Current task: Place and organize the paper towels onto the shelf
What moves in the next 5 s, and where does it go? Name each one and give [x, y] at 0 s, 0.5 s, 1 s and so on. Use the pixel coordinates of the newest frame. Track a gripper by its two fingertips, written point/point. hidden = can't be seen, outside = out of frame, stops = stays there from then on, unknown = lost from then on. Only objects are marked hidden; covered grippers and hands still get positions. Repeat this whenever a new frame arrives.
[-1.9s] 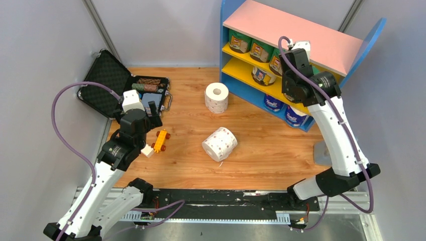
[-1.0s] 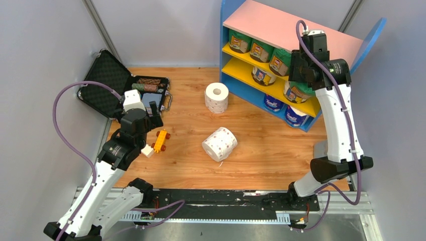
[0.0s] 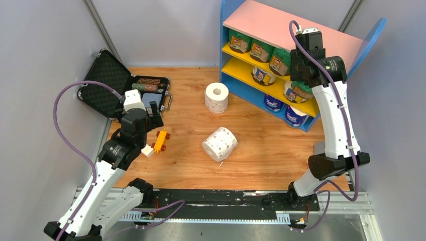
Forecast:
green wrapped paper roll: [303, 85] [306, 81] [309, 80] [308, 80] [291, 93] [269, 136] [267, 143] [268, 143] [269, 142] stops
robot's left gripper: [135, 117]/[157, 112] [135, 117]/[157, 112] [136, 117]/[157, 113] [136, 117]/[157, 113] [135, 117]/[157, 112] [135, 117]/[157, 112] [133, 85]/[156, 77] [134, 80]/[157, 73] [131, 81]/[154, 74] [129, 85]/[152, 78] [130, 88]/[152, 80]
robot's right gripper: [299, 75]/[307, 74] [300, 73]/[307, 72] [301, 73]/[309, 72] [304, 71]/[311, 71] [280, 84]/[287, 83] [260, 132]/[265, 132] [251, 134]/[264, 136] [259, 129]/[280, 136] [272, 134]/[289, 147] [276, 142]/[286, 152] [271, 140]/[280, 150]

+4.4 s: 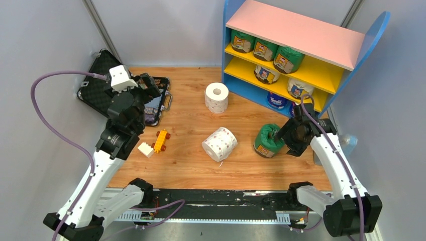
green wrapped paper roll: [268, 141] [267, 139] [266, 138] [267, 136] [272, 136] [292, 110] [312, 85] [316, 79] [315, 78] [314, 76] [313, 74]
robot's right gripper: [276, 141]/[287, 152] [271, 141]/[281, 150] [269, 138]/[279, 148] [269, 134]/[278, 144] [275, 139]/[279, 144] [298, 111]/[303, 116] [322, 83]/[327, 89] [325, 81]/[329, 87] [326, 78]/[330, 84] [329, 73]/[332, 79] [330, 69]/[332, 75]

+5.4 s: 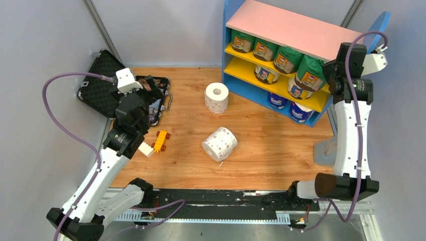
robot's left gripper: [132, 87]/[154, 80] [132, 87]/[154, 80] [132, 87]/[154, 80] [132, 87]/[154, 80] [132, 87]/[154, 80] [131, 88]/[153, 80] [131, 88]/[153, 80] [131, 88]/[153, 80] [129, 88]/[151, 80] [121, 89]/[144, 80] [118, 90]/[141, 80]
robot's right gripper: [330, 66]/[332, 72] [330, 66]/[332, 72] [333, 57]/[339, 69] [313, 77]/[325, 84] [300, 84]/[310, 88] [309, 75]/[317, 78] [309, 70]/[318, 74] [302, 68]/[316, 74] [248, 95]/[265, 95] [207, 148]/[222, 138] [209, 152]/[221, 141]

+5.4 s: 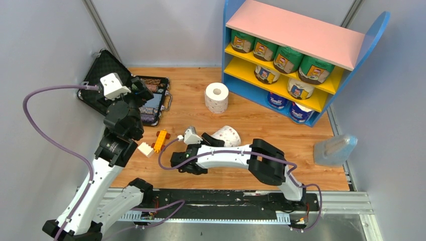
white dotted paper roll: [224, 141] [230, 139] [237, 137] [242, 135] [242, 135] [242, 135] [242, 135] [241, 134] [243, 134] [248, 99] [288, 54]
robot's right gripper: [218, 146]/[223, 141] [223, 138]/[231, 134] [238, 131]/[246, 131] [244, 130]/[259, 135] [225, 136]/[240, 131] [225, 134]/[238, 128] [228, 135]/[240, 128] [231, 132]/[240, 128] [233, 135]/[241, 131] [235, 108]/[243, 105] [273, 42]/[284, 41]

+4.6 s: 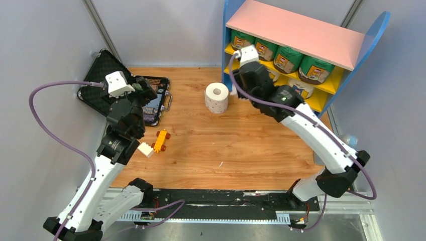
white dotted paper roll: [250, 87] [302, 42] [335, 41] [349, 39] [350, 37] stops
robot's right gripper: [241, 85]/[250, 82] [285, 36]/[297, 34] [319, 31]/[334, 32] [338, 27]/[351, 29] [341, 17]/[353, 18] [348, 12]/[366, 14] [339, 10]/[370, 13] [267, 31]/[296, 24] [221, 73]/[242, 64] [207, 92]/[223, 85] [201, 99]/[215, 92]

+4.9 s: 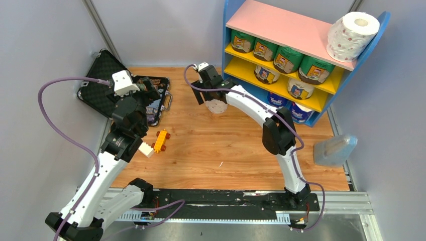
white dotted paper roll: [216, 98] [217, 99] [225, 98] [250, 68] [275, 37] [310, 26] [317, 25] [319, 21] stops
robot's right gripper: [201, 99]/[215, 92] [207, 98]/[214, 94] [213, 102]/[218, 99] [224, 78]/[231, 75] [256, 36]/[265, 34] [295, 23]/[305, 22] [303, 24]/[313, 23] [303, 20]/[318, 19] [301, 15]/[322, 14] [309, 16]/[342, 17] [339, 72]/[370, 83]

